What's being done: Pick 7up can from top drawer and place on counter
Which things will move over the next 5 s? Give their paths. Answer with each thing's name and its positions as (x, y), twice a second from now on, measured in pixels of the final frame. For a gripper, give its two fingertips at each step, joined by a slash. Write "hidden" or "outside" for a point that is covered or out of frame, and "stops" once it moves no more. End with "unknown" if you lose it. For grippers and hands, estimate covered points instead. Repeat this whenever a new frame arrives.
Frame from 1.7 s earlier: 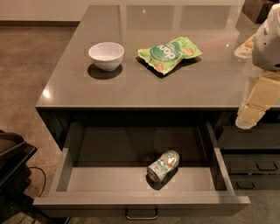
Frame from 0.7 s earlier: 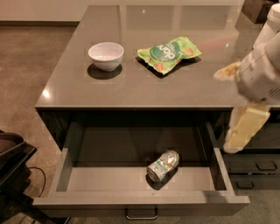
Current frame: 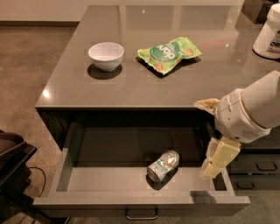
robot gripper with yellow fingers: (195, 104)/(204, 176) (191, 115)/(200, 187) (183, 129)/(190, 201) (175, 137)/(181, 206) (170, 130)/(178, 194) (164, 124)/(172, 182) (163, 127)/(170, 184) (162, 129)/(168, 185) (162, 131)/(168, 185) (161, 131)/(168, 184) (161, 133)/(167, 185)

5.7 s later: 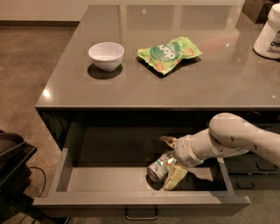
silver and green soda can: (163, 166) (159, 166) (156, 167) (157, 167) (158, 167) (167, 154) (179, 135) (176, 124) (165, 101) (157, 88) (152, 84)
robot gripper with yellow fingers: (160, 138)/(166, 189) (156, 148)/(160, 181) (154, 154)/(157, 178) (156, 154)/(158, 178) (157, 154)/(159, 178) (168, 140)/(169, 167) (180, 119)/(181, 149) (177, 108)/(178, 137) (167, 86)/(170, 113) (158, 74)/(162, 99) (153, 72)/(156, 94)

